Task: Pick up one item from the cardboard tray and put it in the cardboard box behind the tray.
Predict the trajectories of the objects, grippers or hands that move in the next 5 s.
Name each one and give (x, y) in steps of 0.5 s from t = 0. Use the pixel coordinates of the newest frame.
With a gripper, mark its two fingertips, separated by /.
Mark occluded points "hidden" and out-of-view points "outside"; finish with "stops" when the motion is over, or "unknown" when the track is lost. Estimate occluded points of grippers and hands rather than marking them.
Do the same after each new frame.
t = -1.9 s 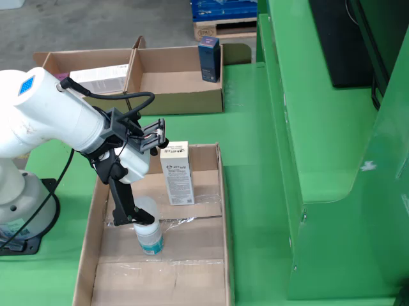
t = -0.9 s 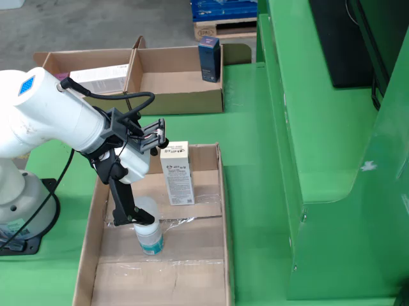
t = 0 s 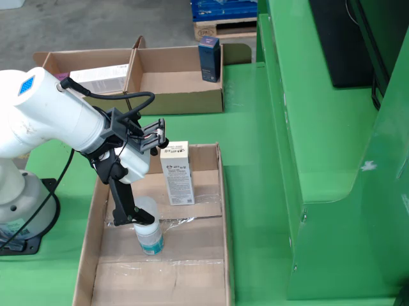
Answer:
robot's right gripper: (152, 167)/(146, 227) (152, 167)/(146, 227) (152, 167)/(146, 227) (151, 168)/(146, 228) (149, 173)/(143, 232) (150, 175)/(145, 233) (152, 178)/(147, 235) (152, 182)/(147, 240) (151, 188)/(145, 246) (150, 190)/(143, 248) (146, 195)/(138, 252)

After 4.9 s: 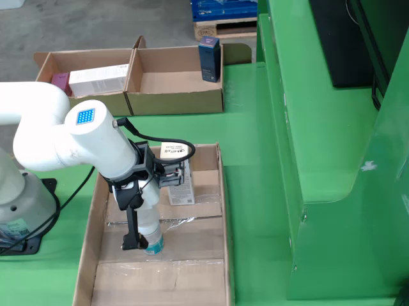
white bottle with teal label: (149, 226) (149, 226) (149, 226) (149, 226) (149, 225) (149, 224) (149, 224) (148, 223) (147, 220) (142, 203) (139, 189)
robot's right gripper: (147, 193)/(139, 251) (145, 196)/(138, 253) (145, 196)/(137, 253) (146, 203)/(140, 250) (147, 214)/(143, 244) (147, 218)/(144, 241) (147, 218)/(144, 241) (147, 218)/(144, 241) (146, 215)/(144, 238) (142, 197)/(139, 219) (135, 180)/(130, 203)

